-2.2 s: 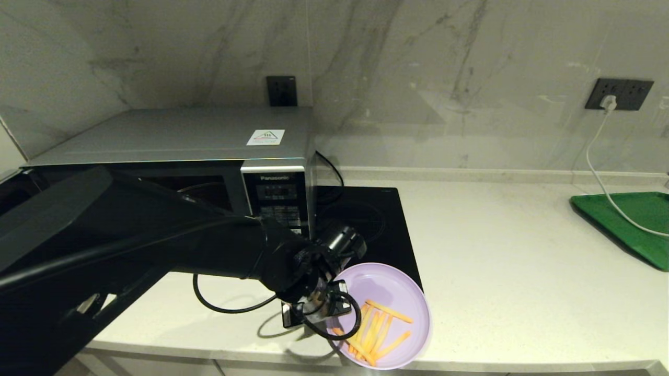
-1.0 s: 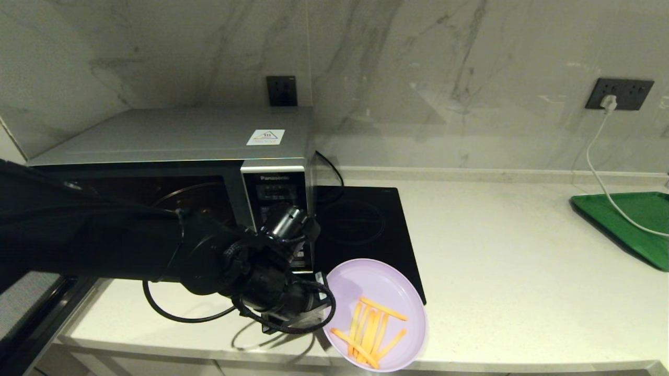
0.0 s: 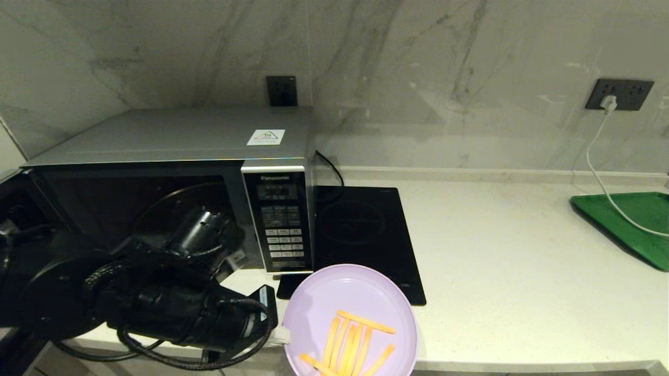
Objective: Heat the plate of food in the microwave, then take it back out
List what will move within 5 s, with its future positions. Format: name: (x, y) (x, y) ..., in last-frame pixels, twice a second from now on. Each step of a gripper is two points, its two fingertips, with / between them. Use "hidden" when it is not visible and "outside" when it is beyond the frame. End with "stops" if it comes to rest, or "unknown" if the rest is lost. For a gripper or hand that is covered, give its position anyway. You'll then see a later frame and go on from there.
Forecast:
purple plate of fries: (350, 327) (294, 325) (237, 319) (194, 305) (166, 276) (150, 262) (151, 247) (159, 246) (175, 234) (177, 221) (180, 223)
robot's left gripper: (280, 334)/(282, 333) (223, 346)/(224, 345) (162, 350)/(164, 348) (124, 347)/(125, 345) (110, 326)/(111, 323) (102, 308)/(103, 306) (110, 286)/(110, 284) (123, 280)/(123, 279) (142, 262)/(142, 261) (146, 251)/(146, 249) (150, 254)/(151, 252)

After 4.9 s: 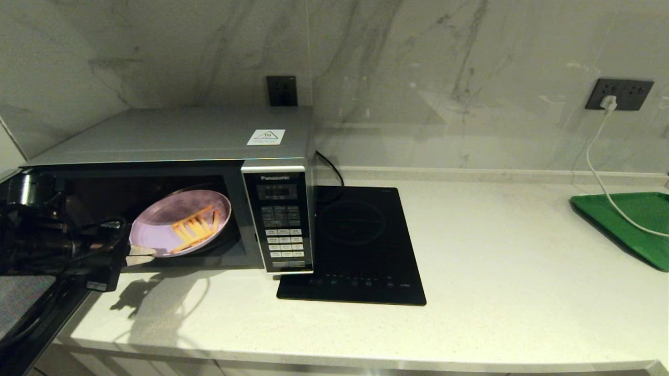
robot's left gripper: (149, 254)/(150, 253) (152, 253)/(152, 251) (155, 250)/(155, 249) (158, 243)/(158, 242) (163, 245)/(163, 244) (164, 248)/(165, 246) (160, 256)/(167, 229) (152, 266)/(164, 221) (101, 295)/(118, 269) outside outside

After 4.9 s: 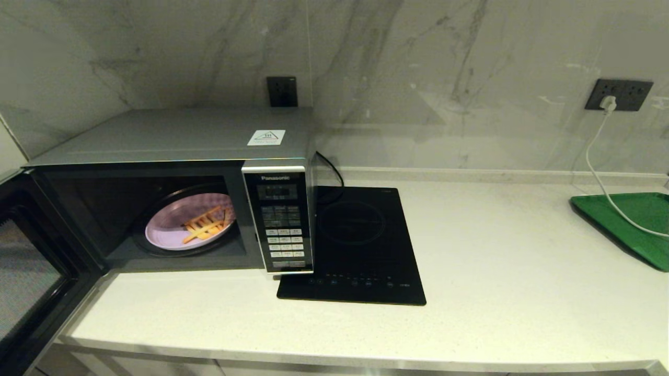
silver microwave door with dark window: (15, 272) (15, 272) (15, 272) (15, 272) (23, 279) (31, 286) (98, 268) (141, 235) (140, 230) stops
robot's left gripper: outside outside outside outside outside outside outside (80, 285)/(82, 284) (168, 217)/(170, 217) (186, 216)/(187, 216) (202, 201)/(204, 201)

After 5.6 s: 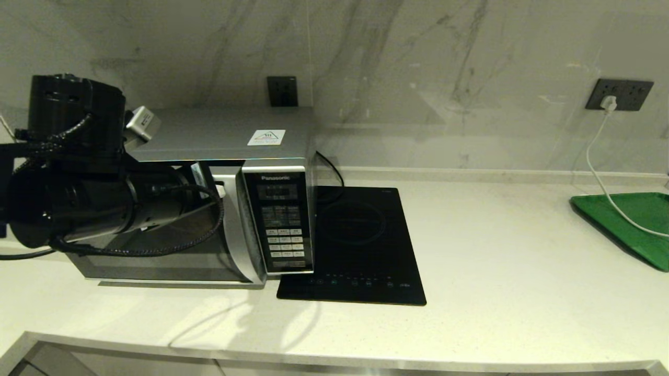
robot's left gripper: (218, 190)/(220, 189) (224, 179)/(226, 178) (218, 202)/(219, 202) (197, 307)/(198, 307) (243, 295)/(244, 295) (286, 300)/(288, 300) (293, 280)/(294, 281) (296, 279)/(297, 279) (293, 272)/(294, 272) (293, 274)/(294, 275) (282, 287)/(283, 287)

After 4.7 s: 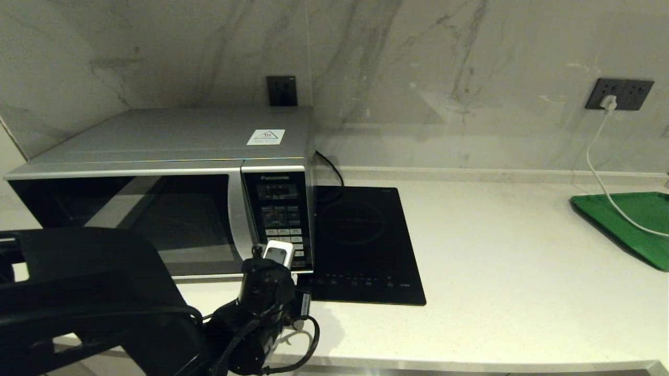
robot's left gripper: (291, 276)/(292, 277) (268, 299)/(269, 300) (197, 303)/(199, 303) outside outside outside outside outside outside outside outside

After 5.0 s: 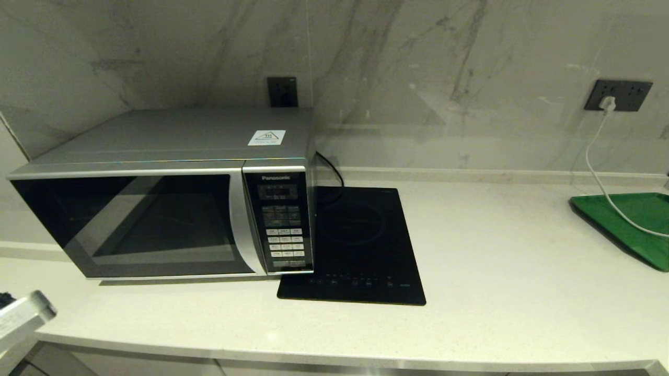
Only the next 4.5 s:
robot's left gripper: outside (187, 351)/outside (214, 243)/(232, 256) (228, 231)/(233, 248) (230, 225)/(232, 248) (227, 231)/(229, 257) (228, 231)/(232, 257) (238, 232)/(241, 259) (244, 232)/(247, 260) (249, 233)/(250, 263)

